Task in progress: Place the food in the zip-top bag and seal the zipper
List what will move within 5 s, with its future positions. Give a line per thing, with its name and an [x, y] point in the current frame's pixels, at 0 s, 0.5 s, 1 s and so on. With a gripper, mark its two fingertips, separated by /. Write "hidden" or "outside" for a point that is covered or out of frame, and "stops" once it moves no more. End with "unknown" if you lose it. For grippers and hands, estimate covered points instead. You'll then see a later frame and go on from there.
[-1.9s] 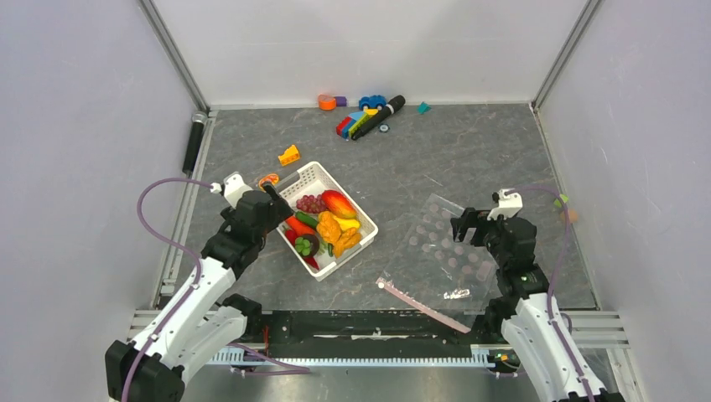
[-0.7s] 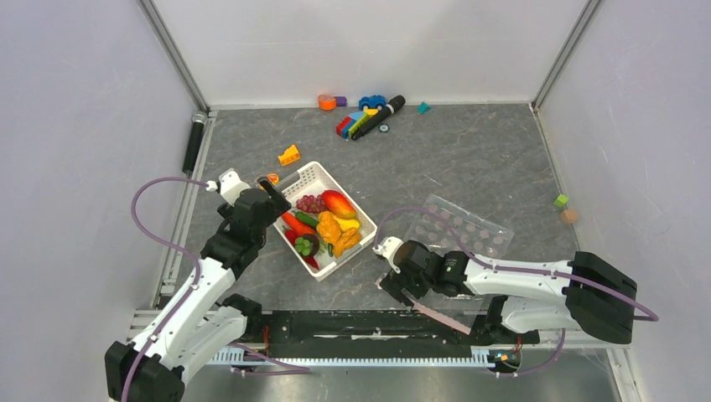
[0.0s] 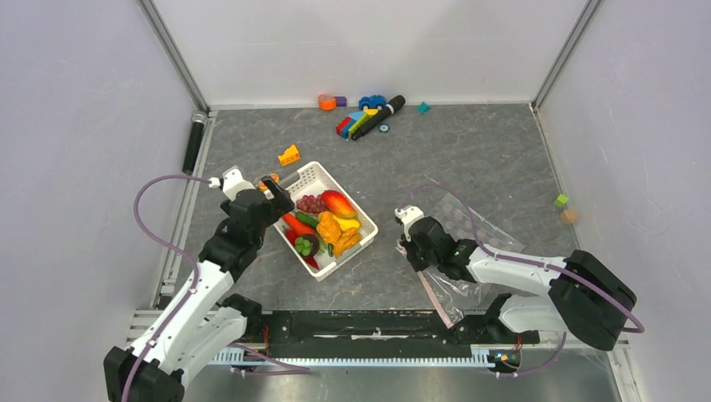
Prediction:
clear zip-top bag with pink zipper: [458, 251] [447, 243] [429, 226] [420, 220] [418, 220] [417, 220] [416, 220] [416, 221] [415, 220] [411, 221] [418, 229]
left gripper: [267, 178]/[250, 192] [342, 206]/[321, 228] [382, 238]/[356, 251] [403, 252]/[375, 262] [405, 255]/[375, 266] [406, 260]/[375, 269] [407, 262]/[375, 271] [407, 263]/[375, 272] [407, 265]/[374, 273] [407, 265]/[377, 273] [408, 264]/[384, 271]
right gripper: [403, 244]/[408, 253] [406, 222]/[409, 226] [407, 210]/[410, 213] [411, 206]/[413, 209] [413, 208]/[415, 211] [412, 209]/[415, 212] [412, 209]/[414, 212] [410, 209]/[413, 212] [410, 209]/[412, 212] [411, 208]/[413, 211] [417, 207]/[413, 214]

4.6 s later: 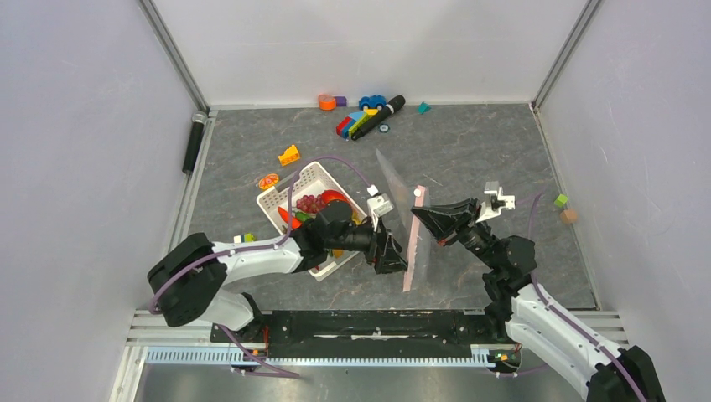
clear zip-top bag with pink zipper: [410, 222] [421, 232] [432, 242] [440, 248] [431, 235] [424, 224] [423, 224] [423, 224] [417, 219] [411, 216] [409, 219]
left gripper: [408, 265]/[378, 273] [408, 264]/[387, 270] [408, 262]/[397, 268] [408, 260]/[404, 264] [404, 253]/[400, 257] [400, 247]/[397, 251] [400, 244]/[397, 249] [401, 244]/[398, 248] [397, 238]/[394, 243] [404, 235]/[401, 239] [409, 240]/[406, 243]
right gripper: [411, 208]/[413, 211] [420, 207]/[413, 215] [429, 207]/[413, 220] [434, 210]/[414, 227] [421, 227]/[420, 247] [410, 242]/[425, 264] [408, 242]/[421, 265] [402, 246]/[415, 268] [394, 252]/[411, 273] [402, 241]/[414, 264] [413, 227]/[419, 252]

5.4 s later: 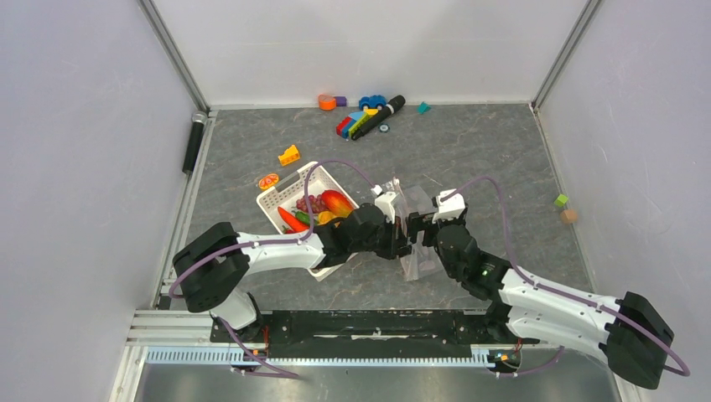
clear zip-top bag with pink zipper: [414, 230] [417, 235] [417, 233] [422, 222] [427, 216] [427, 220] [430, 227] [450, 230] [469, 226] [436, 211] [420, 193]
left gripper: [411, 251]/[408, 254] [410, 256]/[407, 260] [411, 251]/[408, 254] [403, 242]/[401, 245] [401, 234]/[398, 237] [405, 239]/[392, 245] [409, 245]/[386, 255] [410, 239]/[386, 253] [411, 230]/[389, 247] [426, 219]/[411, 230] [410, 208]/[404, 214]
right gripper: [409, 217]/[412, 241] [406, 211]/[409, 238] [413, 218]/[415, 235] [436, 214]/[438, 222] [453, 214]/[454, 218] [444, 219]/[445, 224] [429, 221]/[431, 226] [434, 215]/[436, 220] [439, 210]/[441, 214] [433, 199]/[435, 204] [421, 189]/[422, 194]

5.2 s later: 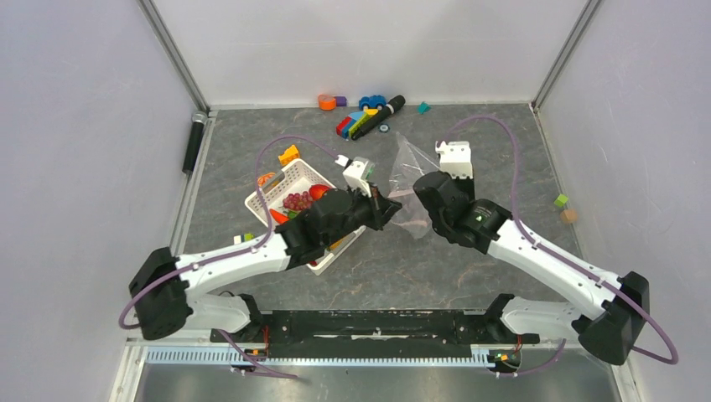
clear zip-top bag with pink zipper: [416, 187] [412, 196] [426, 207] [435, 208] [455, 213] [460, 212] stops
left gripper: [402, 204]/[400, 208] [382, 202]/[380, 205] [397, 204]/[392, 210] [410, 215]/[392, 234] [389, 206]/[374, 229] [332, 222]/[311, 224] [330, 222]/[312, 227] [330, 221]/[314, 227] [329, 219]/[315, 224] [324, 215]/[314, 220] [312, 210]/[306, 216]
right gripper: [416, 185]/[418, 190] [430, 184]/[432, 188] [449, 192]/[450, 197] [443, 192]/[445, 196] [437, 189]/[439, 194] [443, 191]/[444, 195] stops

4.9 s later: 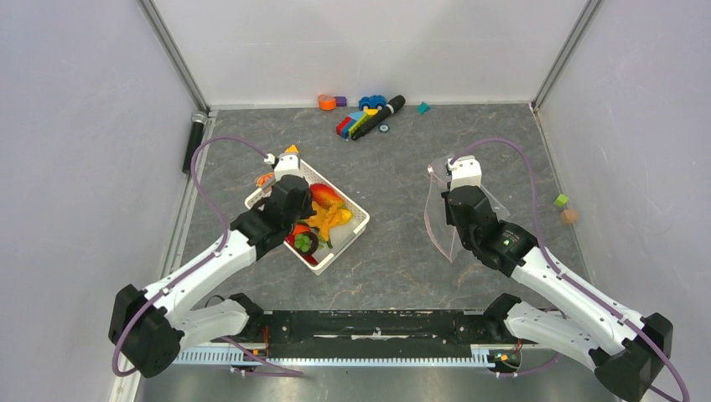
clear zip-top bag with pink zipper: [460, 210] [459, 209] [449, 207] [456, 205] [458, 200] [449, 204] [450, 207] [445, 204] [430, 199] [427, 200] [423, 200]
lumpy orange toy food: [324, 220] [316, 215] [345, 205] [396, 208] [408, 199] [413, 199] [418, 206] [423, 216] [426, 226] stops
left gripper: [313, 210]/[307, 217] [303, 208]/[298, 215] [330, 190]/[320, 207] [382, 190]/[371, 208] [396, 189]/[389, 206] [403, 193]/[398, 207] [411, 196]/[406, 210] [417, 199]/[412, 214] [420, 209]/[410, 230] [413, 221]/[402, 241] [409, 220]/[402, 234]
right gripper: [443, 192]/[444, 197] [442, 192]/[443, 197] [444, 194]/[445, 198] [446, 190]/[447, 194] [435, 190]/[436, 194] [428, 192]/[429, 196] [422, 195]/[423, 199] stops

